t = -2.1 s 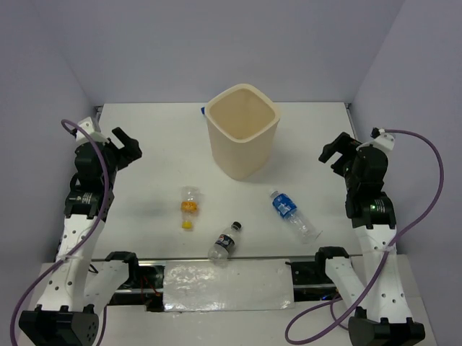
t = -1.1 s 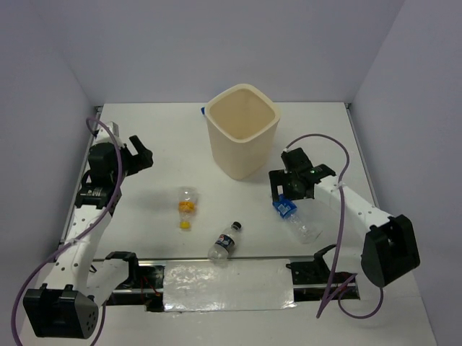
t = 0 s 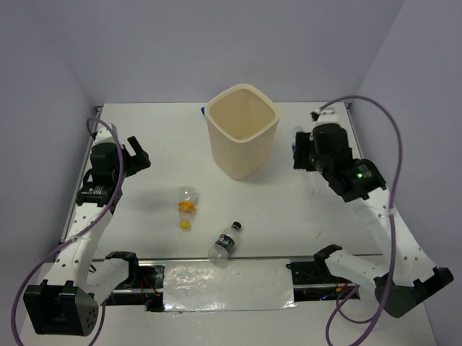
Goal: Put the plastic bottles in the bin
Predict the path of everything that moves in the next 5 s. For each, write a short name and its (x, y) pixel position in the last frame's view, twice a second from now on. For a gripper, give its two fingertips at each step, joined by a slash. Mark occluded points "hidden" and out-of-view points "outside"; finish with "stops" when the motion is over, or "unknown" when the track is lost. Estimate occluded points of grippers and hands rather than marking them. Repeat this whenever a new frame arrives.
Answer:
blue-label bottle with white cap: (306, 160) (284, 87) (239, 131) (242, 141) stops
orange-label bottle with yellow cap: (187, 208) (186, 208) (186, 208) (187, 208) (186, 208) (185, 209) (191, 168) (203, 92) (230, 105) (233, 139) (233, 139)
robot's left gripper: (123, 162)/(146, 154) (132, 161)/(155, 154) (140, 162)/(161, 156) (146, 164)/(167, 159) (168, 190)/(191, 188) (177, 205)/(196, 204) (183, 179)/(199, 178) (203, 77)/(221, 80) (227, 85)/(249, 90) (223, 85)/(246, 90) (160, 139)/(186, 136)
robot's right gripper: (295, 156)/(314, 155) (259, 65)/(278, 63) (225, 99)/(247, 97) (259, 81)/(285, 83) (307, 129)/(328, 143) (297, 145)/(317, 158) (297, 156)/(317, 168) (297, 161)/(317, 168) (289, 170)/(309, 173) (279, 179)/(300, 179) (242, 226)/(265, 221)

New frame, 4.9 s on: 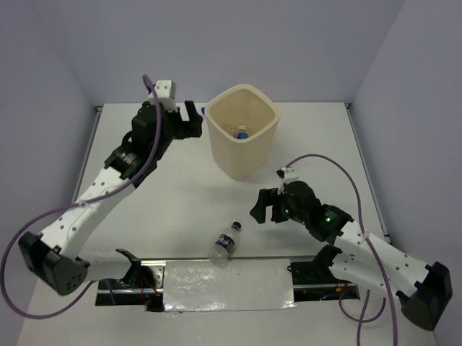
black-label bottle with black cap: (224, 243) (224, 243) (224, 242) (226, 236) (235, 162) (256, 108) (251, 141) (250, 146) stops
robot's left gripper: (175, 117)/(202, 117) (143, 170)/(168, 163) (141, 177)/(166, 169) (141, 177)/(166, 169) (136, 150)/(160, 143) (146, 125)/(171, 122) (161, 100)/(183, 104) (181, 92)/(198, 100) (196, 99)/(210, 103) (204, 101)/(217, 104) (203, 111)/(216, 113)
robot's right gripper: (251, 211)/(272, 208) (224, 233)/(249, 230) (215, 242)/(240, 240) (216, 233)/(230, 230) (241, 139)/(256, 139) (240, 92)/(259, 90) (247, 94)/(274, 90) (270, 98)/(299, 95) (276, 107)/(305, 107) stops

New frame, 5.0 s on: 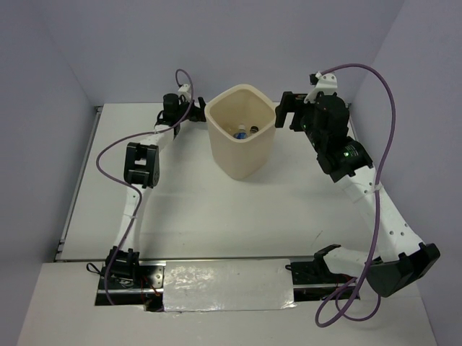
beige bin: (242, 132) (242, 132) (242, 132) (242, 132) (242, 132) (246, 134) (246, 134) (245, 135) (238, 137) (215, 145) (193, 154)
blue-label bottle with white cap: (239, 143) (239, 143) (239, 143) (239, 143) (239, 144) (243, 146) (243, 146) (242, 146) (235, 149) (215, 155) (196, 163)
orange-label bottle with yellow cap: (232, 139) (232, 139) (232, 139) (232, 139) (232, 139) (234, 140) (234, 140) (233, 140) (226, 143) (205, 151) (183, 159)
black-label bottle with black cap: (250, 146) (250, 146) (250, 146) (250, 146) (251, 146) (254, 148) (254, 148) (253, 149) (247, 152) (226, 159) (205, 167)
blue-label bottle with blue cap: hidden hidden (220, 97) hidden hidden hidden hidden hidden hidden (256, 106) (257, 106)
robot's left gripper: (203, 112)/(216, 113) (188, 100)/(201, 97) (208, 100)/(220, 96) (211, 106)/(222, 103) (213, 106)/(224, 104) (236, 109)/(245, 112) (215, 106)/(222, 106) (183, 87)/(190, 85) (120, 104)/(138, 90) (113, 151)/(133, 136) (100, 153)/(120, 136)
robot's right gripper: (278, 108)/(307, 107) (280, 107)/(309, 107) (281, 106)/(310, 108) (284, 106)/(313, 109) (295, 109)/(319, 119) (289, 107)/(308, 119) (273, 92)/(290, 103) (253, 104)/(269, 115) (274, 128)/(292, 139) (244, 135)/(264, 143) (227, 108)/(246, 118)

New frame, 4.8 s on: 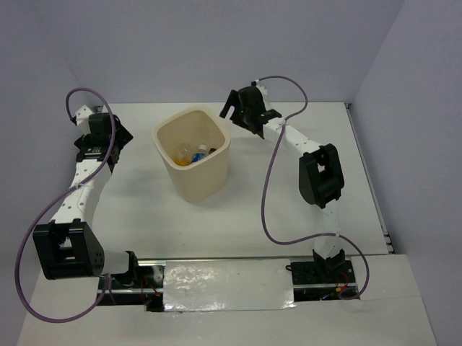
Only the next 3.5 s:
blue-label bottle with blue cap: (257, 106) (257, 106) (257, 106) (260, 105) (257, 83) (209, 104) (198, 144) (190, 159)
robot's left gripper: (101, 152)/(121, 135) (97, 149)/(116, 132) (95, 145)/(113, 127) (94, 144)/(112, 126) (88, 148)/(107, 129) (87, 163)/(106, 143) (88, 165)/(108, 147) (97, 168)/(118, 153)
robot's right gripper: (222, 113)/(242, 123) (250, 96)/(264, 112) (250, 99)/(260, 116) (256, 101)/(259, 109) (252, 79)/(262, 85) (200, 101)/(212, 96) (191, 120)/(211, 108) (260, 136)/(284, 136)

